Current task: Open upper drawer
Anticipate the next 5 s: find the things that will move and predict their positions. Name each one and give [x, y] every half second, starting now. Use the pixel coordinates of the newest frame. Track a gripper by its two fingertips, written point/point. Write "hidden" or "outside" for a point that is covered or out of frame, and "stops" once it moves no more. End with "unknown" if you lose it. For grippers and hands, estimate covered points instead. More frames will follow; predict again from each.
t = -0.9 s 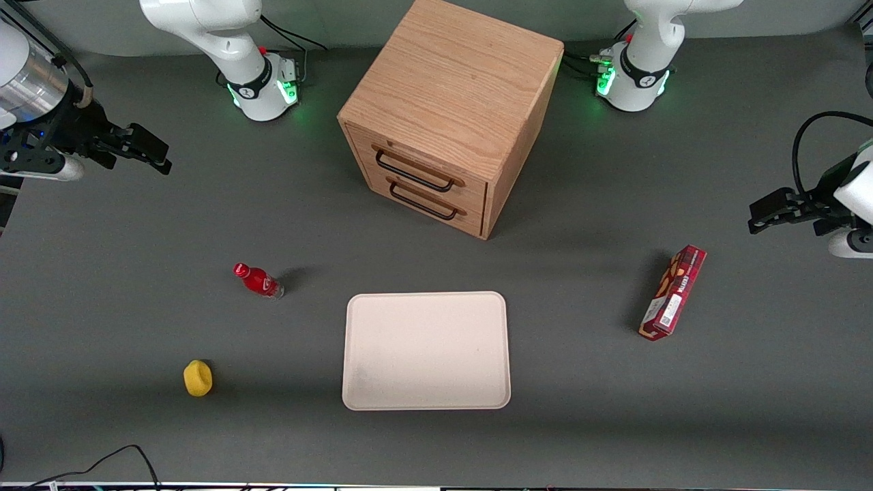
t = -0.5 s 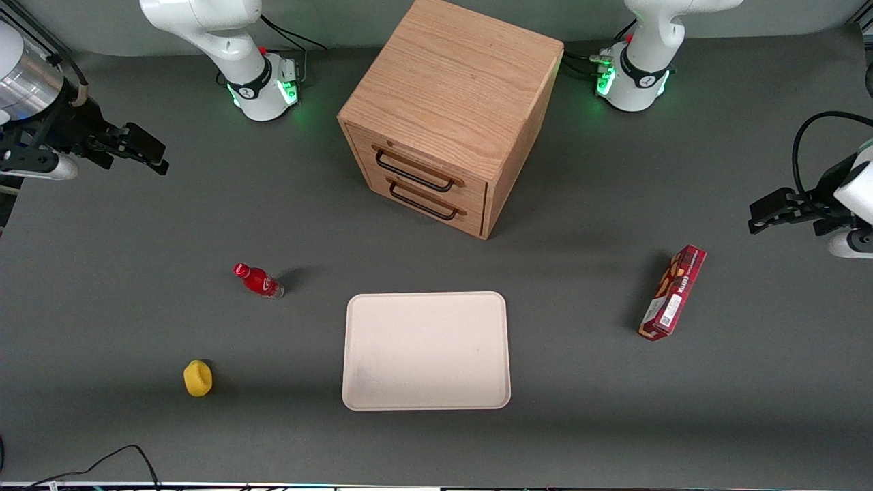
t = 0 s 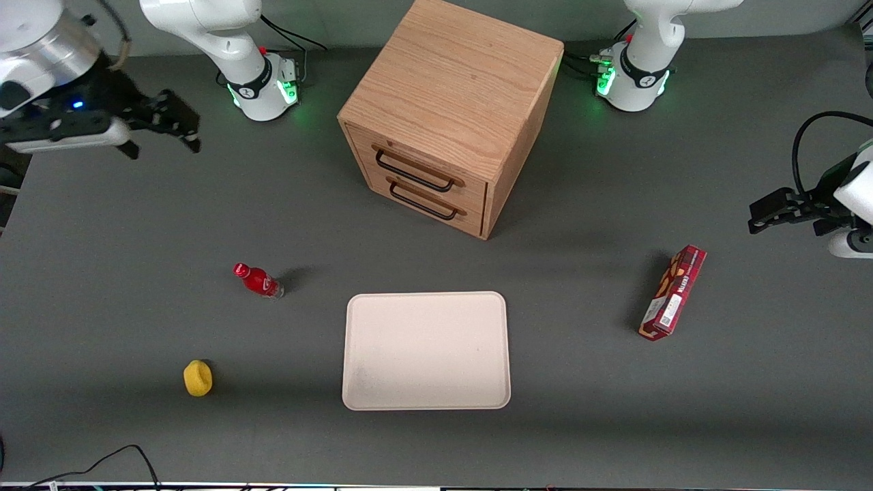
wooden upper drawer with black handle: [445, 115] [445, 115] [445, 115] [445, 115] [445, 115] [431, 141] [418, 166] [408, 184] [398, 202] [393, 212] [388, 220]
gripper: [141, 155]/[197, 149] [294, 157]/[341, 128] [380, 193]/[406, 154] [399, 209]/[419, 172] [403, 215]/[422, 178] [388, 243]/[410, 207] [371, 266]/[394, 231] [349, 286]/[371, 251] [340, 306]/[363, 271] [321, 328]/[344, 292] [318, 320]/[340, 282]

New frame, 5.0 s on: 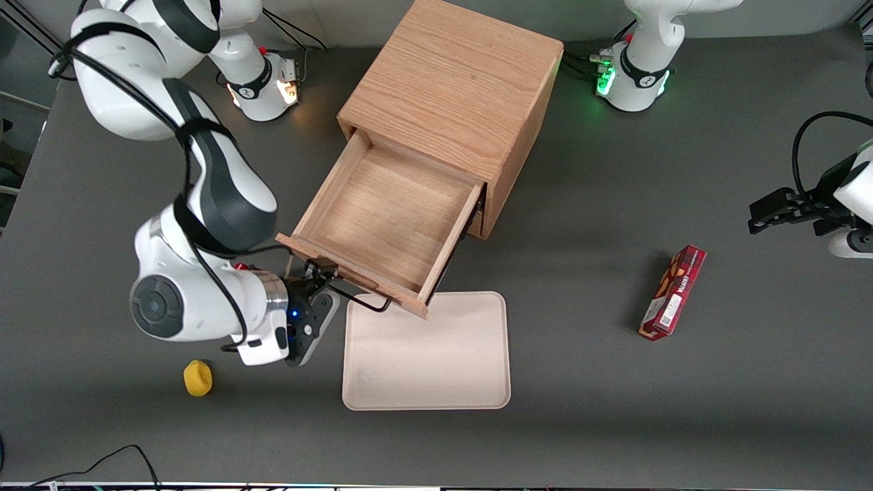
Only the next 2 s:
gripper: [317, 319]/[339, 279] [269, 269]/[302, 220] [155, 162]/[210, 129] [75, 145]/[134, 130] [102, 152]/[151, 145]

